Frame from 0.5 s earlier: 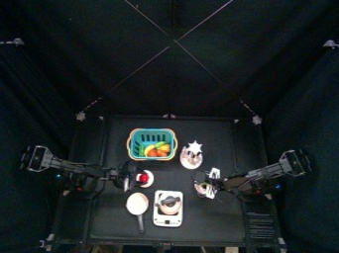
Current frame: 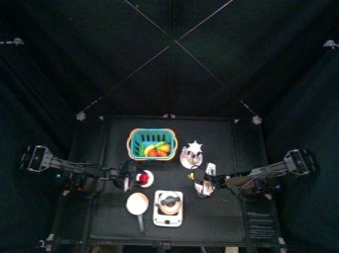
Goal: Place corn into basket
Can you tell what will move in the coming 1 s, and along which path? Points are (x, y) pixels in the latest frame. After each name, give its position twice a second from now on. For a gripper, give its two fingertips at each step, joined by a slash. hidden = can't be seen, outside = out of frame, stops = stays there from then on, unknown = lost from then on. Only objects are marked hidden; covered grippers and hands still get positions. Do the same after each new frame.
yellow toy corn with green husk: (195, 178) (176, 167) (167, 152)
robot's right gripper: (194, 181)/(196, 173) (177, 171)/(178, 163) (167, 156)/(169, 148)

